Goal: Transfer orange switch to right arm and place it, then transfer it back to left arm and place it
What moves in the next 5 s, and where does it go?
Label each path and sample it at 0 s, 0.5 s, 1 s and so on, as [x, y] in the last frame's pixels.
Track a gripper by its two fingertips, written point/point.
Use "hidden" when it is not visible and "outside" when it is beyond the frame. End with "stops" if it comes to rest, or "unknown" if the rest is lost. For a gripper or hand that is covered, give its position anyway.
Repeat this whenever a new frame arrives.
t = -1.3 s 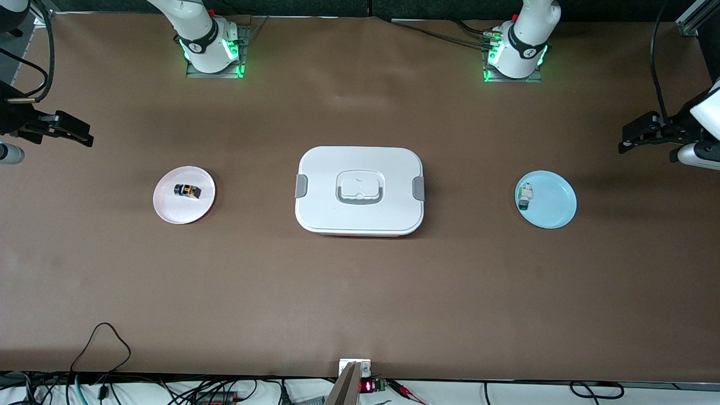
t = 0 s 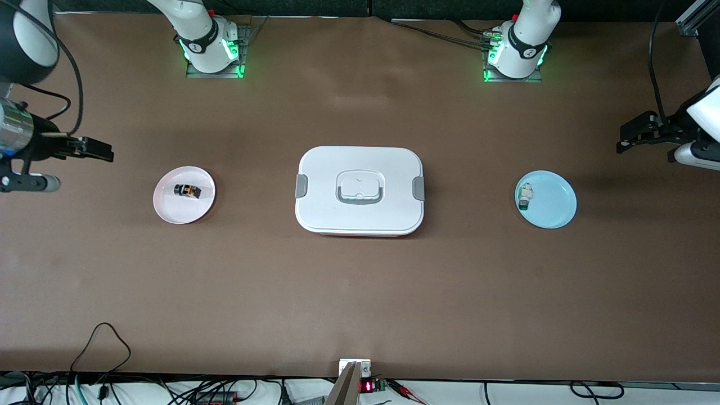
robot's left gripper: [619, 149]/[666, 158] [618, 149]/[665, 158] [618, 149]/[665, 158] [621, 149]/[668, 158] [632, 148]/[682, 156] [638, 148]/[688, 155] [640, 149]/[691, 155] [641, 145]/[693, 152] [641, 145]/[693, 151] [638, 144]/[689, 151] [635, 144]/[684, 151]
robot's right gripper: [66, 155]/[109, 157] [91, 167]/[130, 171] [116, 186]/[152, 190] [141, 195]/[172, 198] [157, 195]/[187, 198] [162, 193]/[191, 197] [166, 191]/[195, 193] [171, 190]/[199, 192] [172, 189]/[201, 192] stops

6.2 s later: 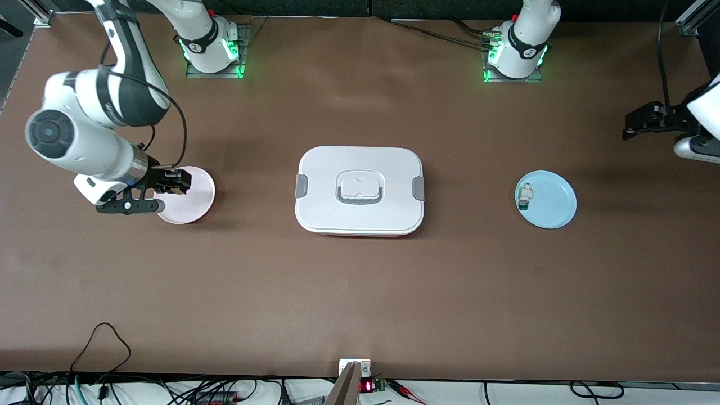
orange and black switch: [174, 182] [198, 171] [249, 151] [294, 139] [334, 132] [367, 135] [373, 135] stops
robot's left gripper: [624, 136]/[673, 144] [582, 111]/[621, 125] [534, 90]/[557, 111] [509, 115]/[513, 124] [461, 135]/[468, 129] [396, 142]/[409, 130] [366, 145]/[381, 135] [373, 134]/[389, 133] [398, 131]/[401, 132] [394, 135]/[394, 137] [373, 132]/[374, 133]
robot's right gripper: [160, 186]/[186, 186] [178, 179]/[205, 171] [244, 161]/[267, 139] [298, 156]/[311, 123] [344, 154]/[347, 117] [375, 154]/[377, 119] [381, 153]/[383, 117] stops

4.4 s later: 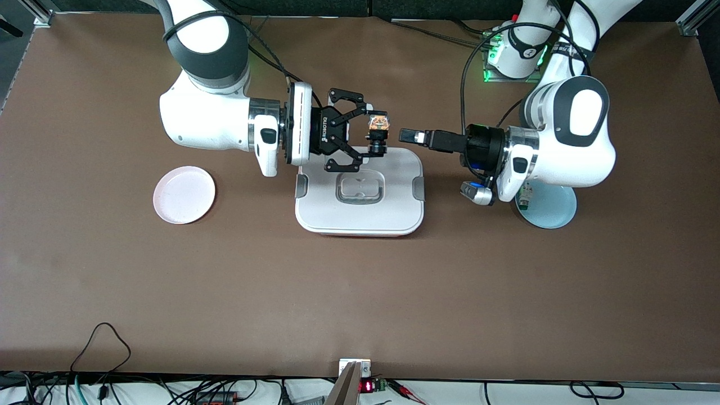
orange and black switch: [378, 135] [378, 135] [378, 135] [378, 135] [379, 134] [380, 134] [415, 135] [457, 140] [516, 161] [548, 189] [557, 196]
robot's left gripper: [399, 134]/[398, 136] [372, 130]/[373, 132] [379, 128]/[379, 129] [376, 122]/[376, 123] [376, 122]/[376, 123] [376, 122]/[376, 123] [402, 114]/[406, 118] [460, 127]/[464, 137] [523, 152]/[525, 164] [559, 185]/[558, 197] [563, 193]/[563, 203]
robot's right gripper: [383, 153]/[386, 117] [384, 153]/[386, 116] [384, 152]/[386, 116] [384, 152]/[387, 116] [384, 152]/[387, 116] [381, 157]/[384, 109] [366, 161]/[371, 113] [293, 192]/[305, 150] [258, 197]/[276, 170] [213, 176]/[241, 166] [133, 161]/[173, 157]

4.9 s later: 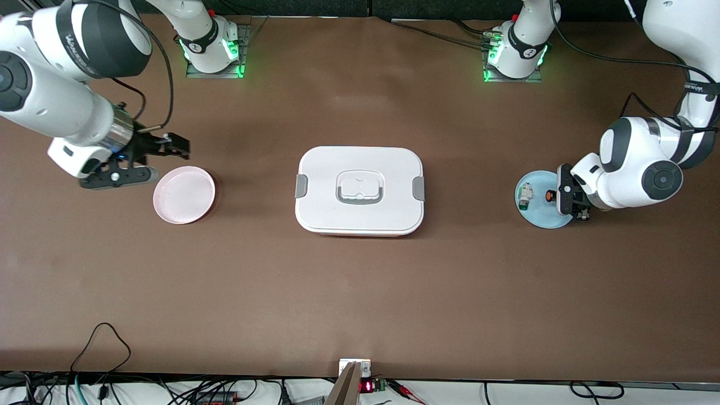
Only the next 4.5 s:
robot's left gripper: [565, 192]/[565, 203] [558, 192]/[558, 202] [558, 194]/[559, 203] [558, 190]/[559, 207] [560, 183]/[565, 212] [575, 166]/[596, 193] [589, 151]/[623, 172] [606, 142]/[651, 150] [606, 128]/[653, 134] [607, 108]/[655, 115]
robot's right gripper: [145, 161]/[184, 156] [69, 162]/[111, 165] [43, 148]/[86, 155] [42, 140]/[86, 143] [29, 137]/[75, 141] [23, 134]/[70, 137] [26, 130]/[72, 134] stops

